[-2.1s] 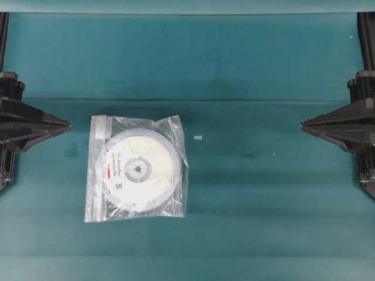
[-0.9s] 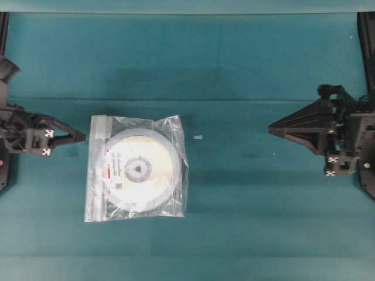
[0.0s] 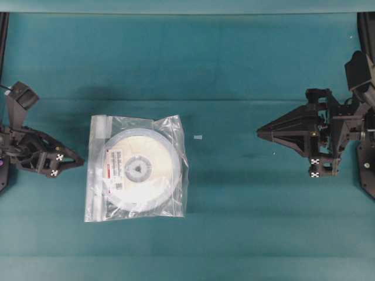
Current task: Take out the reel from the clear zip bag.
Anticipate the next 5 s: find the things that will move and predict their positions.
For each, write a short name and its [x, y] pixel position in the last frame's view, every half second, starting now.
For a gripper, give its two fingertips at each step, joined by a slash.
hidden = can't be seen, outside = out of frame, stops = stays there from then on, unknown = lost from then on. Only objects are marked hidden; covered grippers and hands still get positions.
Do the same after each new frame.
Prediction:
robot's left gripper: [74, 153]/[86, 162] [83, 152]/[96, 163] [96, 153]/[108, 162] [102, 157]/[104, 158] stops
robot's right gripper: [263, 132]/[263, 131] [263, 132]/[263, 131] [262, 132]/[262, 131] [263, 134]/[263, 132] [257, 142]/[258, 140] [213, 161]/[230, 145] [189, 170]/[207, 154] [171, 174]/[190, 159] [162, 168]/[182, 154] [160, 168]/[180, 155] [160, 167]/[176, 156]

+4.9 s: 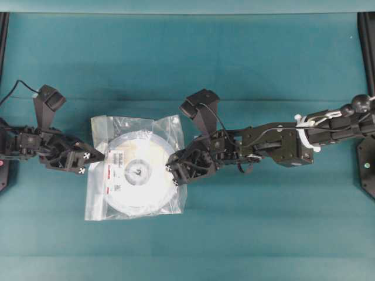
white reel: [138, 172] [137, 173] [137, 175] [139, 175] [152, 172] [166, 171] [186, 170] [214, 168] [239, 167] [248, 167] [249, 167]
robot's left gripper: [102, 156]/[103, 156] [102, 156]/[103, 156] [102, 156]/[103, 156] [102, 155]/[104, 156] [95, 155]/[96, 155] [94, 155]/[94, 155] [94, 152]/[94, 152] [99, 149]/[99, 149] [105, 149]/[105, 149] stops
robot's right gripper: [160, 168]/[177, 156] [158, 167]/[175, 156] [170, 164]/[175, 161] [174, 163]/[178, 161] [186, 159]/[189, 157] [202, 159]/[205, 157] [221, 158]/[223, 157] [250, 156]/[252, 155] [278, 154]/[279, 153] [286, 155]/[288, 154] [280, 155]/[291, 152]

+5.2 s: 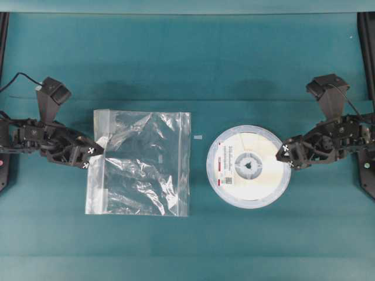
robot's left gripper: [105, 149]/[105, 149] [101, 146]/[110, 152] [96, 142]/[113, 153] [81, 127]/[90, 143] [65, 111]/[67, 142] [58, 100]/[56, 139] [47, 95]/[44, 139] [48, 99]/[43, 143] stops
robot's right gripper: [273, 157]/[298, 149] [273, 156]/[298, 147] [273, 154]/[297, 144] [280, 140]/[297, 124] [300, 131]/[310, 101] [316, 133]/[320, 93] [329, 127]/[331, 85] [329, 127]/[331, 85] [329, 127]/[331, 85] [329, 127]/[331, 85] [332, 131]/[332, 84]

